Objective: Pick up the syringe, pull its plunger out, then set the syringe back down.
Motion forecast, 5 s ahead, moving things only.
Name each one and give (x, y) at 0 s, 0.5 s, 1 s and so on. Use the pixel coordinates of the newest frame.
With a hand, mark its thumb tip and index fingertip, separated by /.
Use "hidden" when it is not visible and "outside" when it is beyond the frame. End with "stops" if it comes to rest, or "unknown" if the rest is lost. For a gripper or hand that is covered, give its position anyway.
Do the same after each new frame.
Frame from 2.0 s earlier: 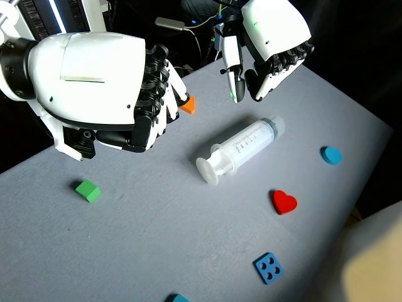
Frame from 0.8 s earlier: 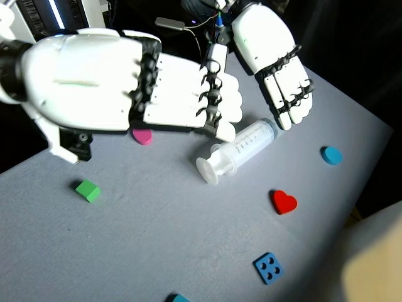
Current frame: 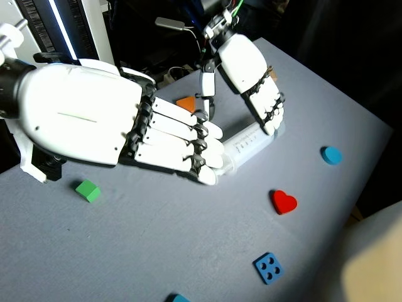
clear plastic syringe: (241, 150) (241, 150) (241, 150) (241, 150) (241, 150) (241, 150) (235, 146) (229, 142) stops
left robot hand: (168, 104)/(222, 134) (177, 98)/(235, 149) (187, 92)/(248, 164) (182, 106)/(222, 191) (180, 104)/(219, 185) (175, 104)/(214, 178) (173, 105)/(210, 176) (171, 106)/(207, 174) (166, 123)/(205, 184) (159, 141)/(203, 189) (157, 150)/(209, 181)
right robot hand: (209, 120)/(270, 134) (207, 127)/(264, 145) (205, 134)/(257, 157) (206, 143)/(259, 162) (210, 148)/(260, 166) (210, 148)/(261, 167) (210, 147)/(252, 163) (210, 146)/(244, 160) (206, 147)/(239, 166) (203, 147)/(236, 171) (205, 142)/(237, 172)

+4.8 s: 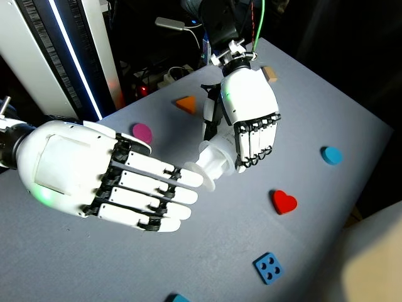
clear plastic syringe: (230, 142) (229, 140) (228, 138) (229, 138) (228, 138) (223, 139) (224, 138) (222, 138) (216, 142) (209, 148) (203, 153)
left robot hand: (151, 152)/(202, 181) (166, 148)/(220, 181) (167, 155)/(221, 186) (181, 142)/(236, 171) (187, 152)/(239, 175) (183, 151)/(232, 177) (187, 152)/(227, 174) (182, 151)/(224, 174) (171, 156)/(197, 177) (158, 164)/(185, 189) (151, 171)/(175, 198)
right robot hand: (207, 144)/(239, 172) (203, 138)/(234, 172) (200, 135)/(231, 171) (199, 133)/(231, 171) (198, 133)/(229, 171) (194, 133)/(225, 171) stops

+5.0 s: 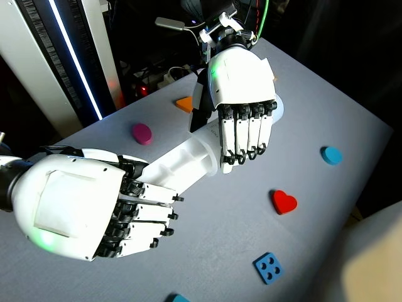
clear plastic syringe: (203, 153) (202, 155) (201, 156) (199, 158) (198, 160) (197, 160) (196, 160) (195, 160) (198, 161) (202, 162) (201, 165)
left robot hand: (151, 171)/(175, 198) (148, 175)/(173, 202) (145, 179)/(170, 206) (140, 185)/(166, 213) (135, 190)/(161, 219) (136, 191)/(173, 225) (138, 190)/(188, 232) (141, 190)/(203, 238) (128, 160)/(193, 218) (116, 130)/(182, 198) (122, 118)/(188, 195)
right robot hand: (193, 133)/(226, 172) (195, 132)/(229, 172) (196, 132)/(231, 172) (198, 132)/(234, 172) (199, 132)/(235, 171) (199, 131)/(235, 171) (200, 130)/(235, 170) (200, 130)/(235, 169) (200, 136)/(231, 173) (200, 143)/(226, 177) (199, 147)/(225, 180)

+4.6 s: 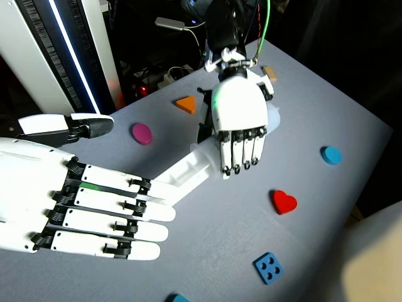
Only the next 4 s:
clear plastic syringe: (203, 162) (201, 166) (199, 170) (199, 172) (202, 176) stops
left robot hand: (113, 124)/(180, 194) (125, 117)/(191, 196) (137, 110)/(202, 197) (141, 106)/(207, 190) (141, 106)/(210, 181) (141, 108)/(209, 182) (139, 117)/(207, 185) (134, 128)/(202, 188) (136, 149)/(168, 182)
right robot hand: (200, 145)/(225, 178) (199, 148)/(224, 180) (198, 151)/(223, 182) (198, 153)/(223, 184) (197, 153)/(223, 187) (184, 154)/(222, 194) (179, 153)/(226, 197) (186, 143)/(238, 189) (202, 135)/(227, 153)

